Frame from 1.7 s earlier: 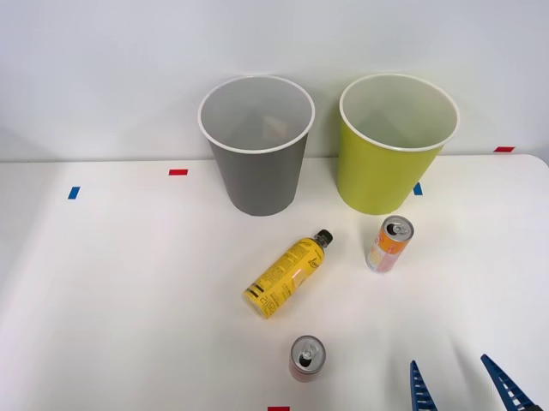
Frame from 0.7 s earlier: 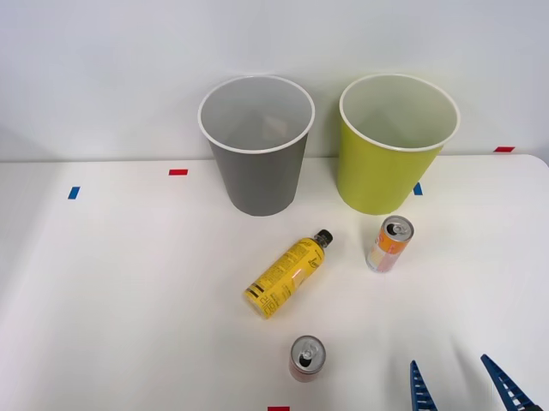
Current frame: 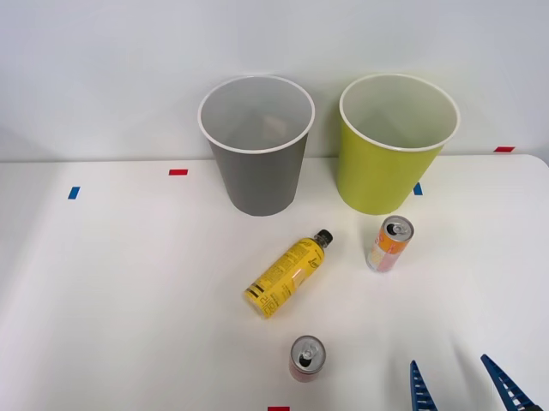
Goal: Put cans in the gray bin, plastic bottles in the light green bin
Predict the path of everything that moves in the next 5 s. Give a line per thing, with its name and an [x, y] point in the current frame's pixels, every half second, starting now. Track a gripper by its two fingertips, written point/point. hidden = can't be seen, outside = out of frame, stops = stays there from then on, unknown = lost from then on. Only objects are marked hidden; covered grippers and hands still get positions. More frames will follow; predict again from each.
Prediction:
robot's right gripper: [418, 364]/[483, 359] [418, 364]/[483, 359] [418, 364]/[483, 359] [418, 364]/[483, 359] [418, 364]/[483, 359] [418, 364]/[483, 359] [404, 350]/[466, 346] [405, 316]/[467, 312] [392, 274]/[450, 272] [376, 254]/[431, 252] [367, 234]/[420, 231]

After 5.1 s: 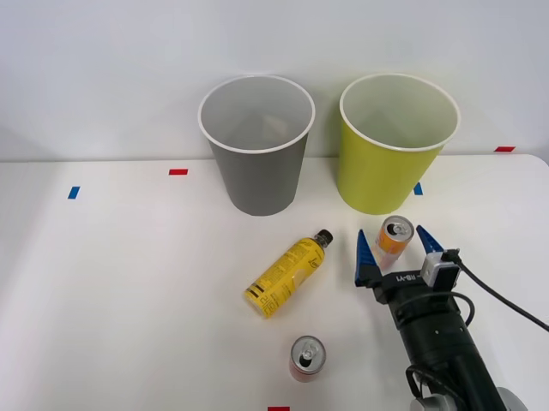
orange and white can: [390, 244] [390, 244] [386, 245] [385, 242] [381, 224] [370, 182] [345, 117] [295, 77] [256, 60] [255, 115] hidden
robot's right gripper: [364, 233]/[418, 230] [362, 232]/[413, 229] [381, 227]/[391, 227] [383, 226]/[386, 226] [382, 207]/[386, 207] [369, 162]/[373, 161] [345, 92]/[349, 92] [291, 42]/[295, 42] [246, 30]/[250, 30] [232, 32]/[258, 30] [240, 57]/[295, 47]

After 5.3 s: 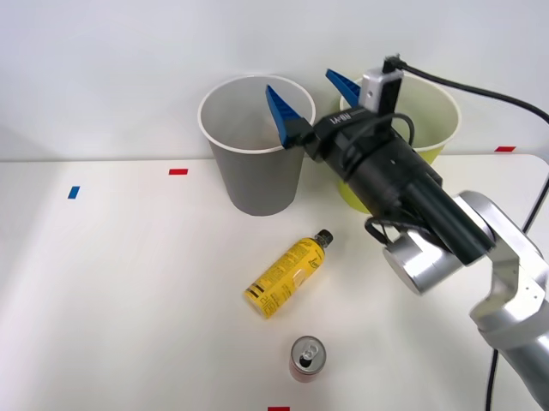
robot's right gripper: [271, 88]/[325, 74] [345, 168]/[402, 151] [413, 231]/[473, 224] [438, 275]/[498, 283] [436, 287]/[496, 296] [429, 286]/[488, 297] [418, 313]/[482, 311] [413, 353]/[481, 349] [417, 376]/[489, 374] [418, 385]/[491, 384] [418, 385]/[491, 384]

